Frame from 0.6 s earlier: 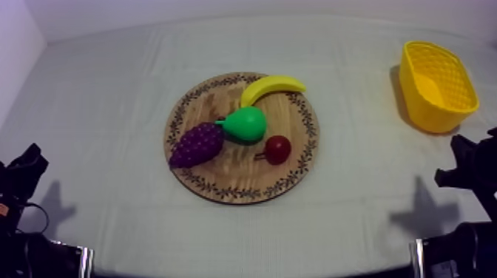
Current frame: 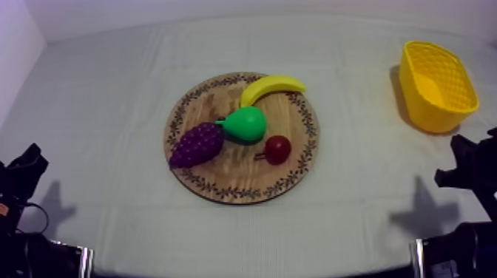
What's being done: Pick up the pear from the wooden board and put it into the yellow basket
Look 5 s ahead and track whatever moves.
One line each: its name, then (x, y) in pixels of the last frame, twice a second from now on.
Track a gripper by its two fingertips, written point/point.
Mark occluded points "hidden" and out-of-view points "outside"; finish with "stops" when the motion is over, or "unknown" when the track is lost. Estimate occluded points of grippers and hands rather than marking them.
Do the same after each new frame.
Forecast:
robot's right gripper: (455, 137)/(455, 137) (455, 137)/(455, 137) (455, 137)/(455, 137) (452, 138)/(453, 138) (464, 127)/(464, 127) (494, 33)/(495, 33) outside (365, 10)/(369, 2) (362, 52)/(376, 11) (336, 75)/(353, 29) (284, 99)/(297, 55)

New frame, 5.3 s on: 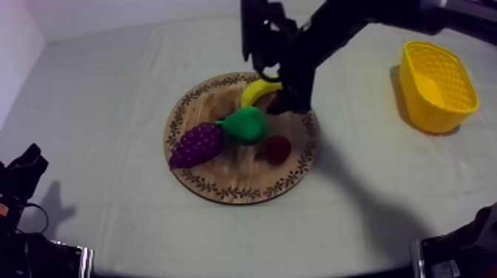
green pear: (245, 125) (245, 125) (243, 123) (244, 114) hidden (442, 1) (441, 38) (440, 75) (430, 85) (426, 82) (426, 82)
robot's right gripper: (263, 112)/(276, 71) (245, 137)/(256, 99) (240, 143)/(249, 110) (244, 130)/(253, 102) (300, 4)/outside outside (419, 56)/(447, 61) (413, 77)/(440, 82) (409, 75)/(444, 82) (432, 64)/(441, 66) (462, 59)/(463, 59)

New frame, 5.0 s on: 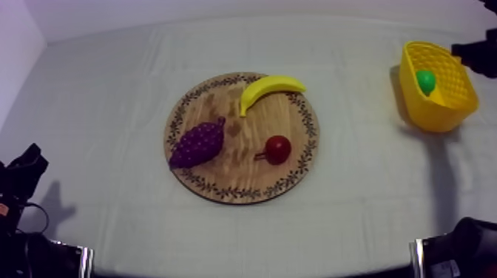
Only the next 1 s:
robot's right gripper: (462, 59)/(463, 59) (457, 111)/(457, 110) (451, 141)/(454, 140)

